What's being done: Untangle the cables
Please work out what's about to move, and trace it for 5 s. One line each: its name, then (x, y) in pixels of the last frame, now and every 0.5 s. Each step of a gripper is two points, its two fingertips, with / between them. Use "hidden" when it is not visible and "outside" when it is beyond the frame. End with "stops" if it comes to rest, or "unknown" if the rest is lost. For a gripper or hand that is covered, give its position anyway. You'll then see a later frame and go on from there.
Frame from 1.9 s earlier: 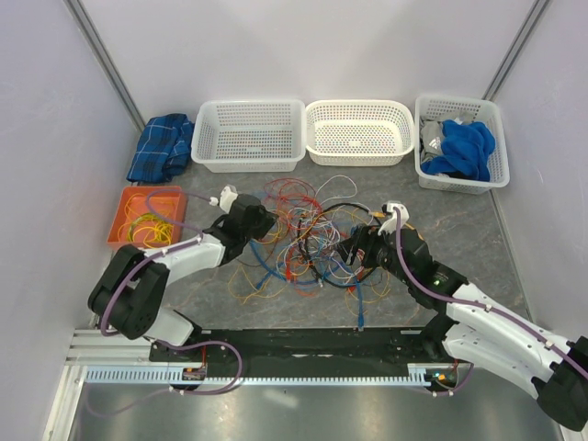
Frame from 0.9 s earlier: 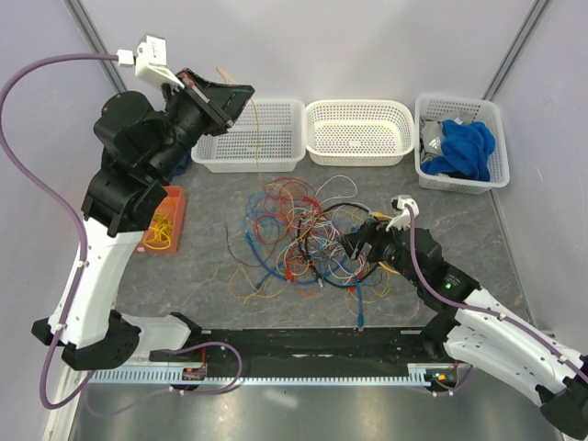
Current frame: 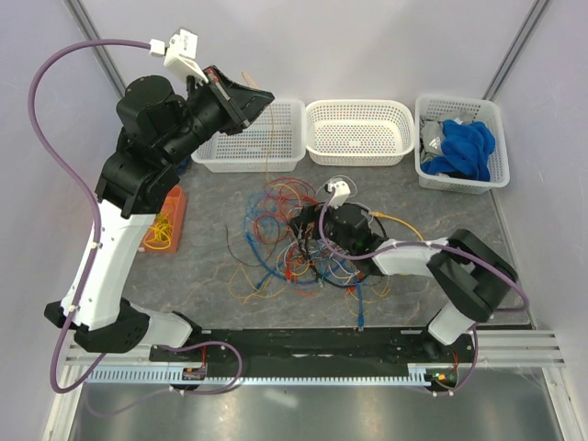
thin yellow wire: (275, 168) (277, 176) (305, 181) (319, 183) (318, 184) (317, 190) (314, 197) (257, 197) (201, 197) (153, 200) (152, 205)
robot's left gripper: (272, 95)/(272, 95) (270, 119)/(270, 119) (245, 177)/(264, 172) (246, 192)/(268, 189) (281, 196)/(297, 210) (305, 176)/(319, 189) (310, 183)/(310, 183) (191, 138)/(191, 138) (145, 152)/(145, 152) (112, 175)/(112, 175) (114, 203)/(114, 203)
robot's right gripper: (289, 220)/(312, 214) (297, 204)/(297, 204) (324, 130)/(324, 130) (331, 153)/(331, 153) (330, 153)/(330, 153) (327, 159)/(327, 159) (325, 170)/(350, 164) (334, 205)/(363, 201) (331, 217)/(358, 213) (323, 237)/(348, 233) (320, 242)/(344, 237)

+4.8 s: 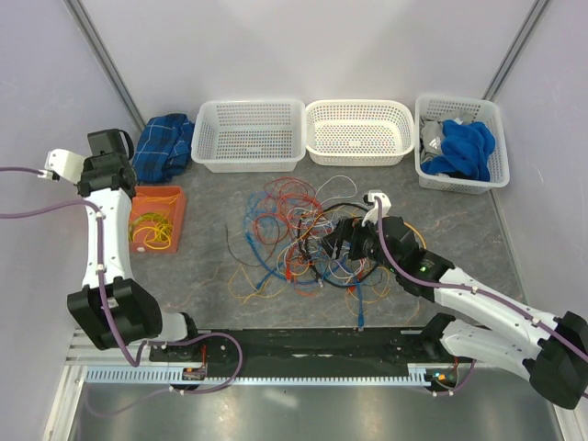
thin blue wire: (266, 217) (266, 217) (266, 217) (266, 217) (266, 217) (269, 217) (281, 217) (289, 217) (289, 217) (291, 217) (293, 212)
black cable loop: (343, 244) (343, 244) (343, 244) (343, 244) (342, 244) (339, 242) (333, 238) (329, 236) stops
robot's left gripper: (108, 188)/(108, 188) (128, 221)/(128, 221) (136, 236)/(144, 208) (166, 198)/(182, 170) (247, 226)/(271, 211) (248, 236)/(269, 225) (241, 223)/(262, 213) (273, 208)/(288, 210) (316, 233)/(328, 248) (316, 224)/(335, 239) (339, 238)/(339, 238)
robot's right gripper: (320, 240)/(344, 236) (320, 243)/(344, 239) (318, 245)/(342, 241) (320, 246)/(345, 243) (317, 235)/(345, 234) (315, 227)/(315, 227) (313, 192)/(313, 192) (323, 193)/(323, 193) (322, 196)/(322, 196) (323, 195)/(323, 195) (323, 197)/(327, 196)

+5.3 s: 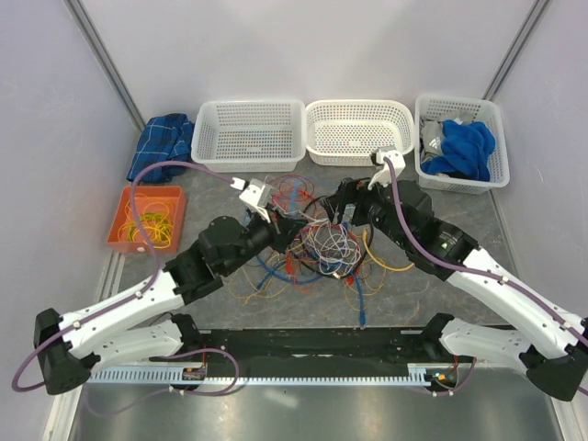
thin blue wire: (290, 202) (279, 169) (290, 167) (292, 165) (293, 167) (322, 157) (290, 115) (312, 76) (359, 73) (349, 131) (356, 139)
thin blue wire: (258, 214) (258, 214) (258, 214) (258, 214) (254, 217) (239, 227) (235, 228) (233, 223) stops
robot's left gripper: (306, 219)/(306, 219) (301, 176)/(301, 176) (311, 171)/(311, 171) (313, 172)/(313, 172) (271, 167)/(271, 167) (239, 190)/(250, 186) (232, 214)/(241, 210) (233, 254)/(239, 250) (231, 263)/(237, 260) (236, 266)/(242, 262) (237, 256)/(243, 252)
robot's right gripper: (324, 199)/(354, 194) (328, 222)/(352, 212) (307, 219)/(324, 205) (287, 226)/(297, 217) (309, 193)/(309, 193) (331, 134)/(331, 134) (320, 88)/(320, 88) (321, 45)/(321, 45) (377, 38)/(377, 38) (355, 89)/(379, 100) (301, 144)/(327, 145)

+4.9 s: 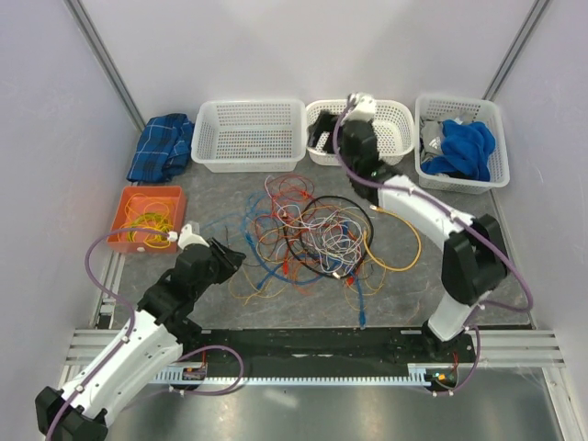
thin blue wire: (233, 223) (233, 223) (236, 216) (248, 179) (292, 149) (347, 126) (335, 122) (338, 137) (334, 143) stops
robot's left gripper: (237, 259)/(243, 255) (225, 245)/(245, 229) (228, 234)/(245, 216) (238, 192)/(238, 192) (308, 105)/(308, 105) (362, 93)/(362, 93) (354, 85)/(354, 85) (346, 101)/(365, 96) (344, 64)/(366, 60) (277, 185)/(303, 176) (243, 225)/(265, 208)
robot's right gripper: (313, 128)/(341, 131) (281, 222)/(304, 215) (296, 221)/(319, 213) (312, 222)/(334, 215) (347, 208)/(373, 206) (349, 214)/(377, 213) (356, 213)/(384, 212) (353, 213)/(382, 213) (352, 218)/(381, 219) (344, 229)/(372, 228) (342, 234)/(369, 233)

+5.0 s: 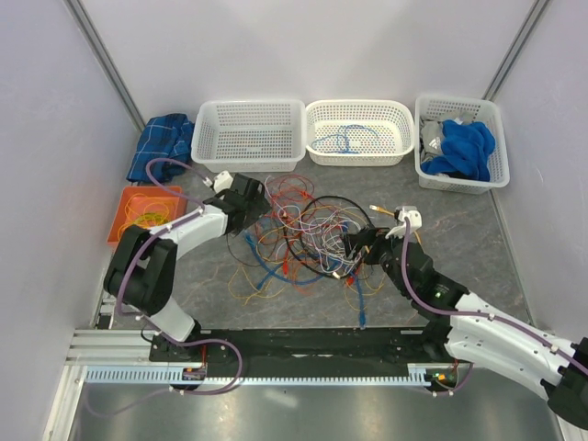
thin blue wire: (262, 220) (262, 220) (262, 220) (257, 210) (270, 205) (279, 203) (298, 193) (323, 135) (341, 65) (340, 77) (341, 128)
thin blue wire: (265, 225) (265, 225) (265, 225) (261, 218) (268, 215) (273, 213) (274, 216) (265, 221) (260, 221) stops
robot's left gripper: (243, 226)/(264, 209) (253, 223)/(272, 206) (256, 225)/(256, 225) (253, 193)/(253, 193) (272, 192)/(272, 192) (278, 197)/(278, 197) (268, 202)/(281, 202) (231, 215)/(257, 207) (226, 238)/(251, 230) (226, 255)/(250, 246) (227, 262)/(250, 251)
robot's right gripper: (343, 234)/(369, 233) (347, 236)/(373, 236) (349, 239)/(375, 239) (346, 240)/(372, 238) (325, 224)/(348, 214) (309, 206)/(334, 195) (315, 188)/(315, 188) (343, 112)/(343, 112) (364, 36)/(364, 36) (369, 43)/(369, 43) (345, 88)/(371, 99)

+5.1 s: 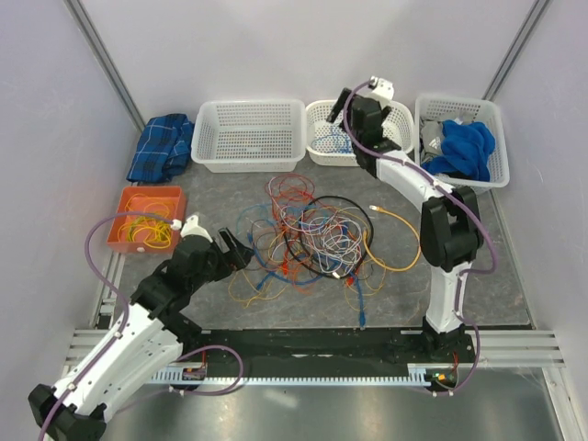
thin blue wire: (259, 221) (259, 221) (259, 221) (261, 221) (263, 205) (265, 189) (267, 193) (271, 200) (273, 202) (276, 203) (295, 197)
thin red wire bundle: (290, 212) (290, 212) (290, 212) (290, 212) (288, 207) (286, 201) (289, 204) (290, 208) stops
robot's left gripper: (228, 262)/(252, 251) (241, 260)/(261, 248) (263, 222)/(283, 208) (264, 222)/(279, 209) (272, 216)/(272, 216) (263, 173)/(263, 173) (266, 180)/(266, 180) (268, 191)/(268, 191) (268, 192)/(268, 192) (273, 193)/(273, 193) (251, 195)/(272, 186)
robot's right gripper: (336, 107)/(363, 117) (310, 171)/(338, 173) (331, 207)/(357, 206) (342, 215)/(368, 214) (340, 219)/(367, 218) (339, 219)/(365, 217) (309, 210)/(330, 199) (287, 209)/(306, 199) (284, 214)/(302, 199) (283, 219)/(288, 212) (297, 194)/(297, 194)

